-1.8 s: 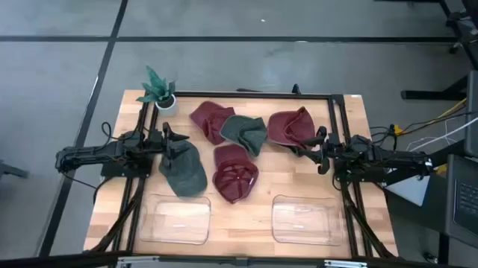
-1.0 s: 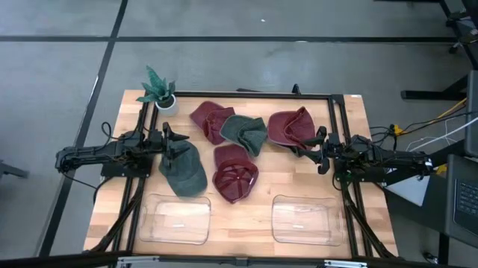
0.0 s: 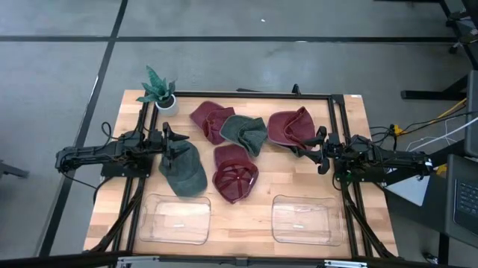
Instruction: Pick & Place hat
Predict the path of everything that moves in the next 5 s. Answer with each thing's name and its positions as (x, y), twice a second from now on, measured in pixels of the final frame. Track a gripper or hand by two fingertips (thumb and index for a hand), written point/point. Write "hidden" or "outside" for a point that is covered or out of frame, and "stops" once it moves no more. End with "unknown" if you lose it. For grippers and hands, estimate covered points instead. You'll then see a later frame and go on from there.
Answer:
robot's right gripper: (299, 151)/(299, 143) (300, 153)/(298, 150) (306, 149)/(304, 146) (304, 151)/(304, 144) (300, 158)/(298, 148) (294, 160)/(291, 150) (283, 149)/(281, 139) (274, 149)/(272, 140) (268, 149)/(266, 141) (263, 144)/(262, 135) (261, 144)/(259, 136)

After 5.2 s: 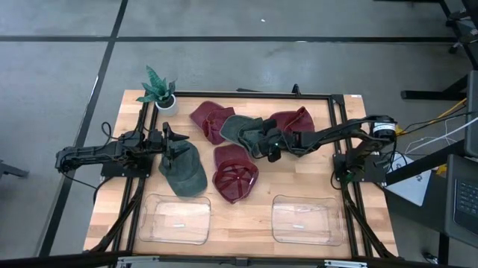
green cap: (245, 134) (245, 134) (245, 134) (246, 134) (248, 134) (250, 137) (256, 148) (250, 156) (259, 159) (258, 161) (266, 164)
maroon cap: (235, 173) (235, 173) (234, 174) (233, 174) (233, 174) (231, 175) (229, 178) (228, 184) stops
crumpled maroon cap: (213, 122) (213, 122) (213, 122) (215, 122) (216, 123) (220, 124) (223, 126) stops
robot's right gripper: (259, 140)/(258, 132) (259, 141)/(258, 133) (259, 138)/(259, 137) (259, 139)/(259, 138) (261, 140)/(261, 139) (262, 146)/(262, 144) (256, 153)/(256, 152) (255, 149)/(254, 148) (259, 154)/(258, 154) (258, 156)/(257, 156) (268, 160)/(267, 160)

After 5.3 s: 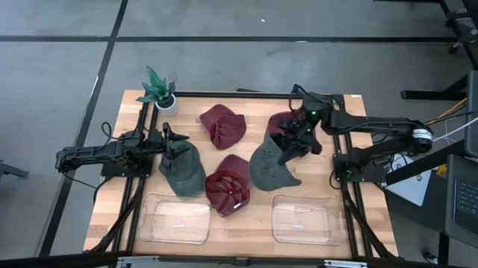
green cap: (271, 166) (300, 180) (325, 195) (326, 199) (324, 206) (324, 214) (322, 221) (317, 224) (313, 225) (311, 221) (310, 218)
robot's right gripper: (280, 165)/(279, 164) (318, 181)/(316, 181) (347, 198)/(345, 198) (347, 208)/(345, 208) (346, 217)/(344, 216) (344, 224)/(342, 224) (341, 230)/(338, 229) (334, 232)/(332, 231) (327, 227)/(325, 226) (324, 224)/(322, 222) (313, 212)/(310, 210)

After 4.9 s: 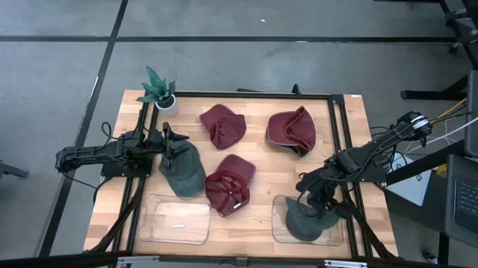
passerby's right hand: outside outside outside outside outside outside outside outside outside (327, 25)/(322, 30) (441, 42)/(438, 49)
robot's right gripper: (317, 217)/(314, 215) (314, 208)/(310, 204) (318, 200)/(309, 191) (311, 182)/(305, 170) (302, 168)/(300, 155) (290, 167)/(290, 154) (279, 189)/(273, 179) (272, 189)/(265, 180) (267, 179)/(260, 169) (262, 170)/(255, 160) (258, 168)/(251, 159)

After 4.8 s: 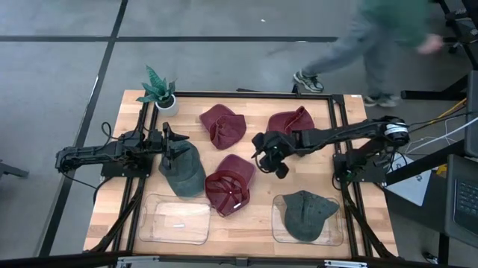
maroon cap: (229, 185) (229, 185) (229, 185) (229, 185) (230, 178) (235, 177) (243, 179) (243, 175) (239, 167) (236, 161) (236, 162)
robot's right gripper: (258, 167)/(251, 158) (259, 172)/(252, 164) (254, 174)/(247, 166) (250, 172)/(248, 169) (253, 168)/(253, 167) (264, 176)/(263, 176) (272, 178)/(272, 178) (267, 174)/(267, 174) (263, 171)/(262, 170) (264, 169)/(262, 163) (260, 157)/(257, 147)

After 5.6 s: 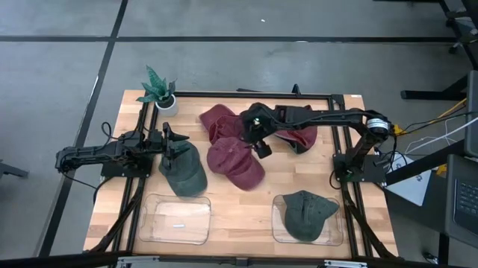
maroon cap: (235, 163) (235, 163) (235, 163) (235, 163) (236, 163) (240, 164) (248, 168) (249, 171) (247, 166) (244, 159) (241, 152)
robot's left gripper: (190, 139)/(190, 148) (190, 139)/(190, 148) (190, 139)/(190, 148) (190, 139)/(190, 148) (190, 139)/(190, 148) (190, 139)/(190, 148) (190, 139)/(190, 148) (190, 139)/(190, 148) (189, 136)/(190, 146) (176, 123)/(172, 128) (171, 115)/(165, 116)
robot's right gripper: (244, 148)/(238, 135) (234, 154)/(228, 142) (234, 157)/(228, 148) (233, 153)/(230, 146) (233, 148)/(232, 147) (234, 148)/(234, 148) (244, 159)/(244, 159) (245, 162)/(245, 162) (247, 160)/(247, 159) (248, 149)/(248, 149) (242, 141)/(242, 141)

